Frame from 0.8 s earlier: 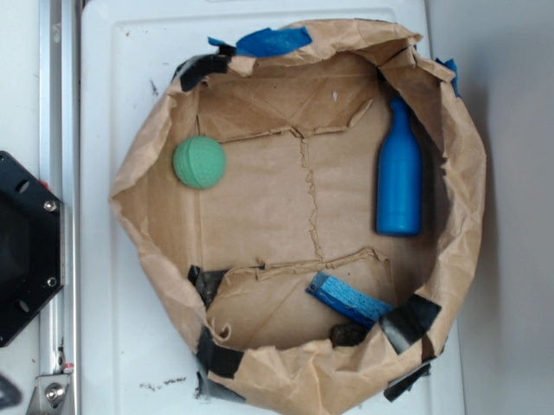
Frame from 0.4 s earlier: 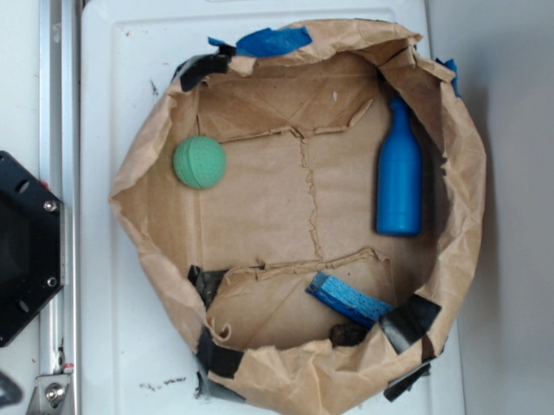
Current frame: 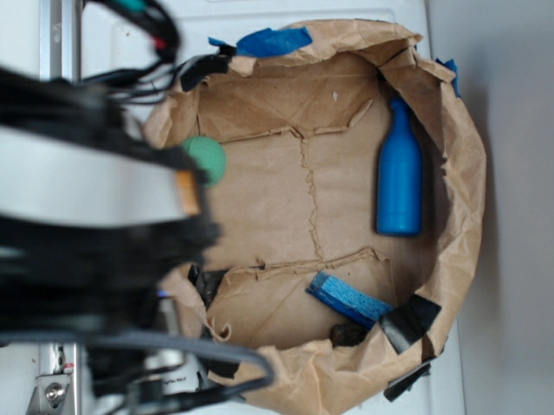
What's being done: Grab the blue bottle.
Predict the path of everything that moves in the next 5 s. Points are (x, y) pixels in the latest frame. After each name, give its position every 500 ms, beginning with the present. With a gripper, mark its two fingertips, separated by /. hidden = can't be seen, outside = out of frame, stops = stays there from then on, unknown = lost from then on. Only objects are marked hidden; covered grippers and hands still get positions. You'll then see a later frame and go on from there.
robot's right gripper: (125, 195)/(138, 330) (169, 199)/(184, 329) (237, 200)/(273, 310) (256, 209)/(320, 297) (259, 199)/(326, 275) (275, 172)/(346, 227) (309, 176)/(378, 220) (341, 182)/(413, 221) (338, 205)/(409, 240) (344, 213)/(415, 249) (355, 211)/(427, 246)

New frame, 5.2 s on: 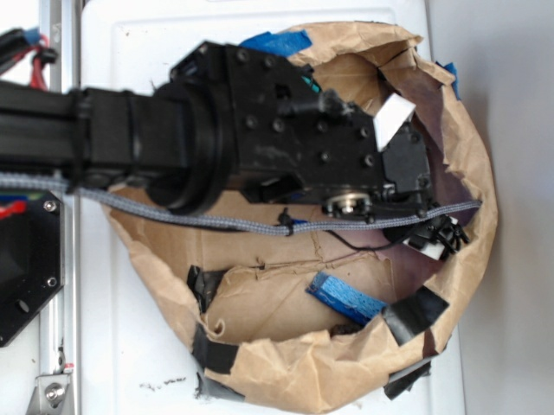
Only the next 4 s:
blue bottle: hidden (400, 170) (399, 171) (392, 173) (385, 175) (368, 176) (344, 178) (321, 179) (301, 169)
robot's right gripper: (358, 209)/(431, 245) (361, 197)/(435, 231) (365, 195)/(437, 227) (359, 197)/(427, 231) (362, 203)/(419, 240) (351, 215)/(401, 256) (317, 211)/(359, 261) (292, 218)/(326, 280) (270, 195)/(304, 263)

